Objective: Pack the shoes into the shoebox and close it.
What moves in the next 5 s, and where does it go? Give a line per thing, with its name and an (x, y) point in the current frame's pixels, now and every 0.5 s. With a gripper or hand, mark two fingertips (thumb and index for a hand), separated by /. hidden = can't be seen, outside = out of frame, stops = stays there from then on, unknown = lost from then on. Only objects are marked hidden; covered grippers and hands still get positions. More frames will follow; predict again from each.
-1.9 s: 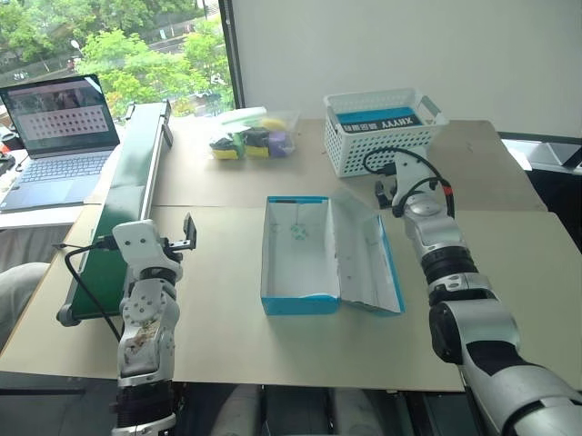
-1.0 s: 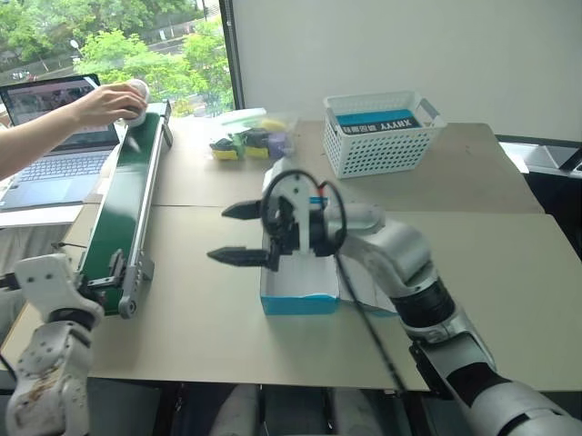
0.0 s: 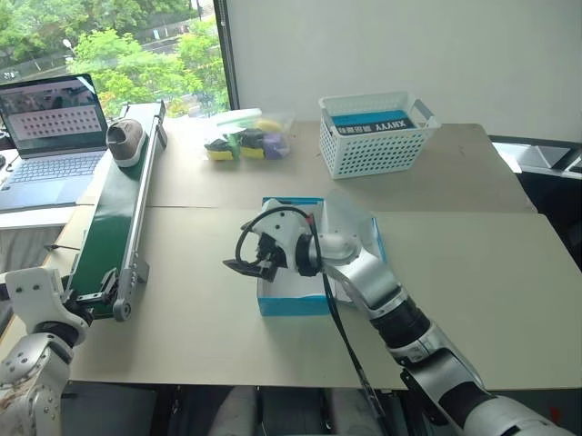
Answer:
taupe sneaker with white sole: (126, 142) (120, 165) (111, 192) (104, 219) (95, 249) (92, 237) (195, 195) (238, 193) (241, 186) (260, 164) (302, 172)
left gripper: (65, 275)/(115, 268) (66, 273)/(116, 265) (66, 274)/(116, 266) (65, 275)/(115, 267) (68, 277)/(118, 271) (74, 257)/(111, 250) (178, 223)/(208, 217) (222, 221)/(250, 217) (224, 217)/(254, 213) (222, 223)/(257, 232) (210, 237)/(247, 260)
right gripper: (223, 263)/(241, 227) (229, 274)/(245, 240) (228, 279)/(242, 243) (226, 282)/(240, 246) (228, 277)/(243, 242) (228, 265)/(244, 230) (238, 209)/(242, 206) (241, 178)/(247, 189) (245, 176)/(250, 184) (267, 158)/(269, 165) (308, 163)/(310, 169)

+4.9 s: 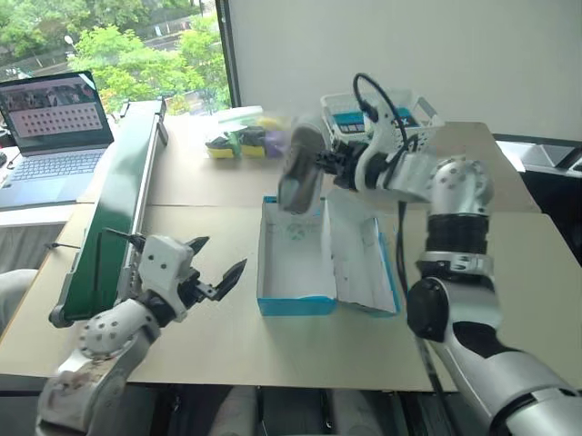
taupe sneaker with white sole: (303, 165) (299, 199) (294, 233) (297, 254) (304, 254) stops
taupe sneaker with white sole: hidden hidden hidden hidden hidden (119, 97) (127, 110) (129, 130) (124, 150) (117, 174) (109, 202)
left gripper: (209, 237)/(246, 259) (215, 238)/(251, 263) (220, 239)/(255, 267) (188, 231)/(230, 249) (108, 230)/(163, 226) (65, 250)/(120, 243) (65, 253)/(120, 246) (72, 255)/(126, 249) (76, 259)/(130, 253) (77, 262)/(130, 257) (77, 265)/(130, 260)
right gripper: (309, 157)/(311, 163) (301, 186)/(304, 190) (294, 216)/(298, 216) (275, 209)/(289, 204) (249, 207)/(274, 189) (242, 263)/(257, 232) (240, 269)/(255, 238) (241, 270)/(256, 240) stops
human hand: outside outside outside outside outside (105, 79)/(115, 75) (66, 96)/(75, 92) outside outside outside outside

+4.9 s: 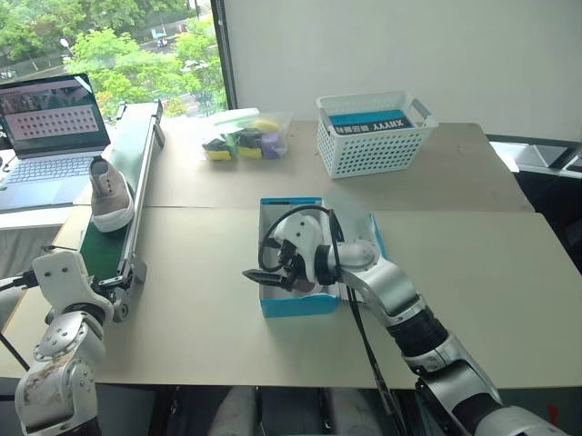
taupe sneaker with white sole: (111, 195) (102, 226) (98, 241) (95, 245) (95, 238) (97, 218) (98, 198) (180, 203) (233, 204) (229, 198) (248, 185)
left gripper: (77, 264)/(130, 260) (77, 266)/(127, 260) (82, 261)/(122, 256) (91, 252)/(114, 247) (94, 241)/(112, 234) (94, 223)/(111, 214) (94, 204)/(109, 195) (167, 205)/(181, 198) (227, 207)/(241, 202) (236, 205)/(252, 202) (233, 209)/(252, 209)
right gripper: (242, 272)/(259, 242) (243, 271)/(260, 240) (242, 268)/(260, 237) (241, 266)/(259, 235) (242, 262)/(261, 232) (242, 259)/(262, 230) (241, 256)/(263, 228) (244, 215)/(262, 216) (244, 184)/(256, 210) (235, 185)/(247, 210) (249, 176)/(259, 195)

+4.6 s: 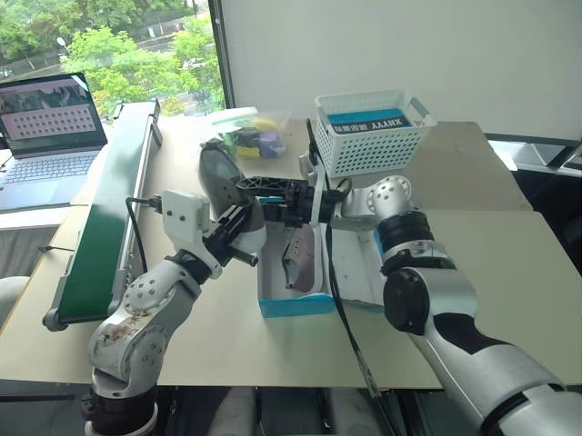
taupe sneaker with white sole: (304, 254) (304, 254) (304, 254) (304, 254) (304, 254) (304, 254) (304, 254) (298, 256) (292, 255) stops
taupe sneaker with white sole: (232, 198) (252, 182) (272, 166) (290, 163) (293, 211) (294, 242) (281, 233) (273, 243) (268, 254) stops
blue shoebox with hinged lid: (324, 255) (324, 255) (324, 255) (324, 255) (324, 255) (324, 255) (322, 254) (315, 255) (308, 255) stops
left gripper: (236, 205)/(253, 202) (233, 209)/(251, 211) (230, 214)/(250, 221) (213, 227)/(232, 240) (212, 242)/(227, 259) (214, 250)/(226, 270) (217, 249)/(228, 269) stops
right gripper: (236, 184)/(248, 208) (252, 173)/(262, 191) (269, 162)/(275, 174) (286, 161)/(288, 167) (286, 206)/(290, 207) (287, 235)/(291, 232) (275, 227)/(279, 224) (265, 236)/(268, 231) (255, 249)/(258, 242) (247, 237)/(258, 229) (272, 233)/(285, 227)

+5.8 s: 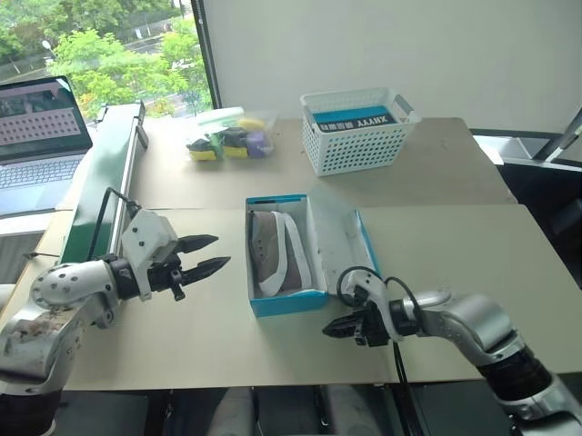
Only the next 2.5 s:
blue shoebox with hinged lid: (312, 253) (325, 248) (311, 244) (288, 241) (288, 247) (288, 253)
left gripper: (219, 238)/(231, 257) (227, 232)/(239, 251) (226, 230)/(238, 248) (218, 232)/(232, 249) (205, 235)/(221, 251) (193, 238)/(210, 253)
right gripper: (322, 332)/(331, 325) (353, 288)/(361, 284) (345, 246)/(350, 242) (312, 211)/(316, 206) (276, 223)/(281, 219) (239, 235)/(246, 232)

